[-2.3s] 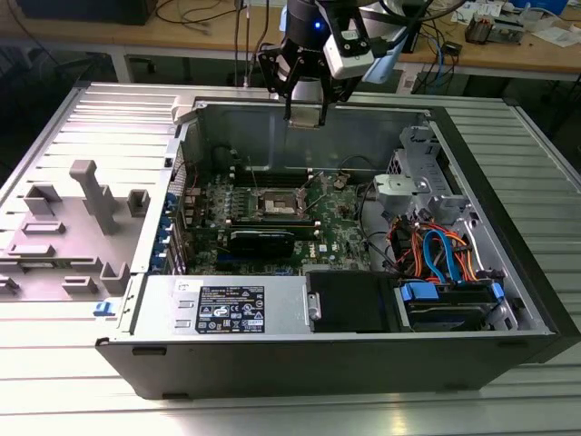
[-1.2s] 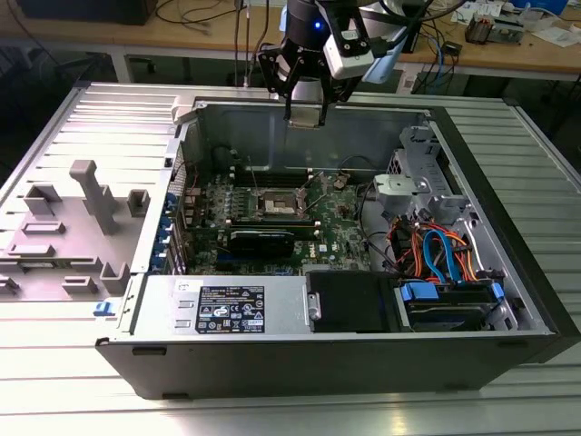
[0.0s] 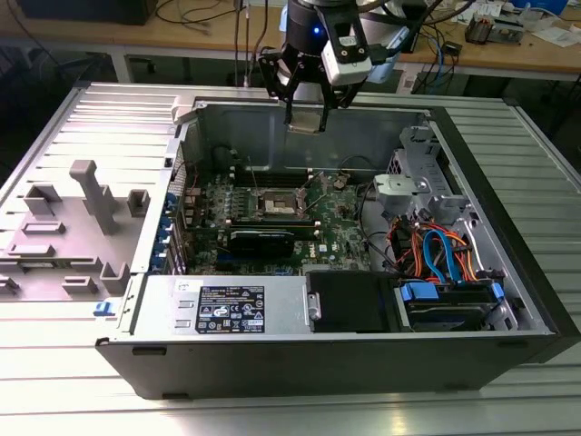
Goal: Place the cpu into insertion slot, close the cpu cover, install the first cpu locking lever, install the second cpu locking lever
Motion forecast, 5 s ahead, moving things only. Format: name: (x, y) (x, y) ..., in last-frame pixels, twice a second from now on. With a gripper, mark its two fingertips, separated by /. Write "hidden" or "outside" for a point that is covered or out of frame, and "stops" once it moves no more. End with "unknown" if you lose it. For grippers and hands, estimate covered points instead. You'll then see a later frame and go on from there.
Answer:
gripper: (320, 126)/(291, 121) (321, 128)/(291, 123) (321, 129)/(292, 123) (321, 129)/(292, 123) (321, 129)/(292, 123) (321, 129)/(292, 123) (321, 130)/(292, 123) (322, 134)/(293, 127) stops

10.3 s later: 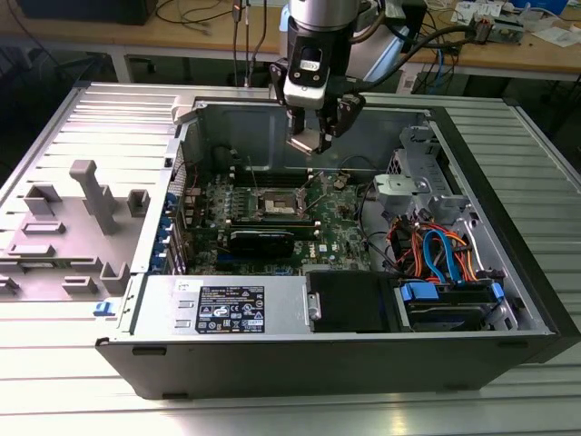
gripper: (322, 149)/(299, 135) (322, 149)/(300, 135) (322, 149)/(300, 135) (322, 149)/(300, 135) (322, 151)/(301, 136) (321, 154)/(302, 138) (317, 155)/(298, 140) stops

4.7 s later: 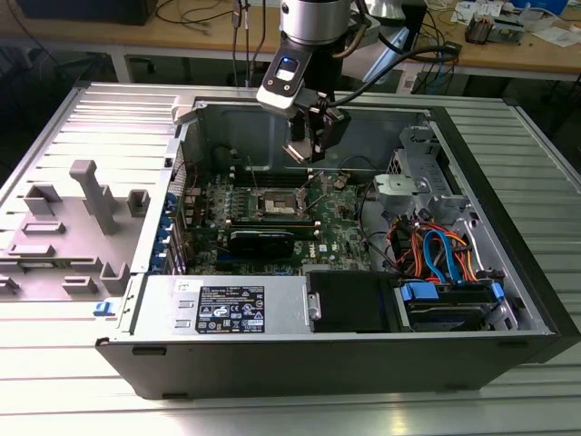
silver CPU chip: (303, 150) (303, 150) (303, 151) (303, 152) (303, 154) (302, 157) (301, 159) (301, 162) stops
gripper: (315, 159)/(298, 142) (315, 159)/(298, 142) (315, 159)/(299, 143) (314, 161)/(299, 144) (313, 163)/(300, 145) (312, 166)/(301, 148) (310, 170)/(301, 151) (308, 173)/(302, 154) (306, 176)/(302, 157) stops

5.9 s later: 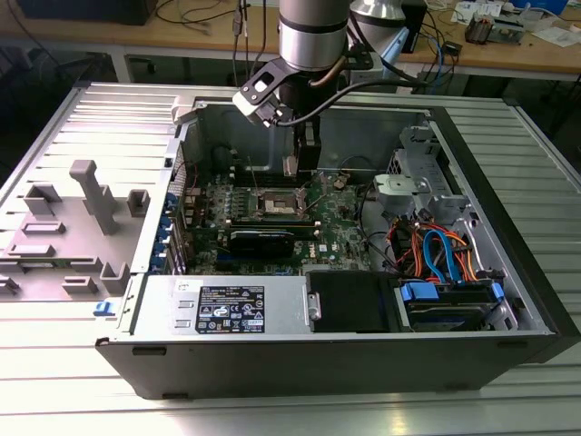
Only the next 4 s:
silver CPU chip: (299, 166) (297, 167) (293, 169) (289, 170) (287, 171) (285, 172) (283, 177) stops
gripper: (303, 178)/(301, 159) (301, 180)/(299, 160) (298, 182)/(296, 163) (295, 183)/(293, 164) (289, 182)/(288, 163) (288, 183)/(287, 164) (287, 187)/(286, 169) stops

